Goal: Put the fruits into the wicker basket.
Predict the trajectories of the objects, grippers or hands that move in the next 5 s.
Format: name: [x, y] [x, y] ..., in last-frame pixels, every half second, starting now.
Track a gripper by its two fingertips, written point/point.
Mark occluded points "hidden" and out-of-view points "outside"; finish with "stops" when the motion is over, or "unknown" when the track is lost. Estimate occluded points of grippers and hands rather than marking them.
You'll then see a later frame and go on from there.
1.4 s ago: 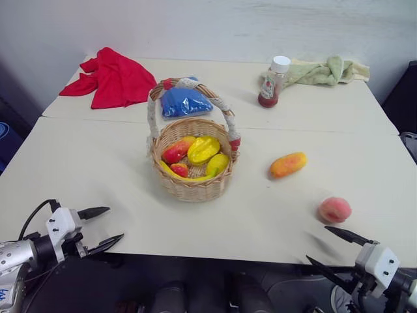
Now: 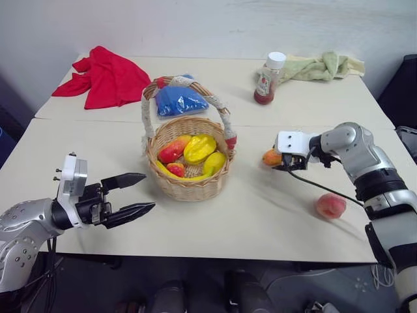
orange papaya: [281, 158] [240, 153] [187, 148] [183, 161] [186, 168] stops
pink peach: [331, 207] hidden hidden [331, 207] [331, 207] [331, 207] [329, 205] [259, 178] [191, 149] [195, 146] [201, 147]
left gripper: [147, 175]/[156, 204] [135, 181]/[146, 207] [121, 186]/[135, 210] [128, 177]/[141, 203] [155, 181]/[163, 211] [169, 186]/[174, 219] [169, 193]/[175, 226] [147, 196]/[158, 225] [124, 199]/[140, 223] [126, 190]/[143, 215] [131, 180]/[147, 205]
right gripper: [275, 146]/[271, 168] [232, 142]/[231, 163] [180, 134]/[177, 161] [207, 147]/[207, 187] [332, 178]/[311, 209] [376, 207]/[349, 228] [336, 197]/[321, 215] [254, 166]/[245, 187] [186, 134]/[177, 163] [229, 168]/[231, 205] [218, 139]/[214, 160]

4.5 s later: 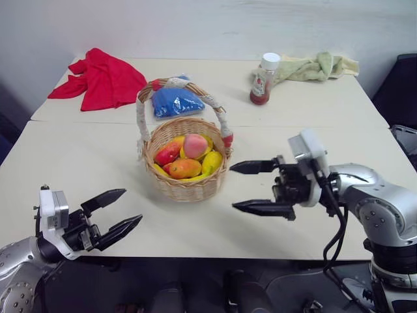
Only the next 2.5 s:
orange papaya: [186, 168] [186, 168] [208, 177] [302, 143] [305, 146] [307, 147]
pink peach: [195, 146] [201, 147] [226, 156] [333, 141] [334, 145] [334, 147]
wicker basket: [190, 147] [190, 147] [215, 154] [324, 128] [326, 132] [327, 134]
left gripper: [126, 190]/[143, 215] [131, 180]/[147, 205] [141, 177]/[154, 202] [164, 170]/[172, 196] [143, 183]/[151, 209] [131, 191]/[138, 218]
right gripper: [229, 168]/[231, 205] [218, 139]/[214, 160] [246, 149]/[242, 154] [351, 137]/[344, 140] [362, 170]/[349, 190] [369, 190]/[352, 220]

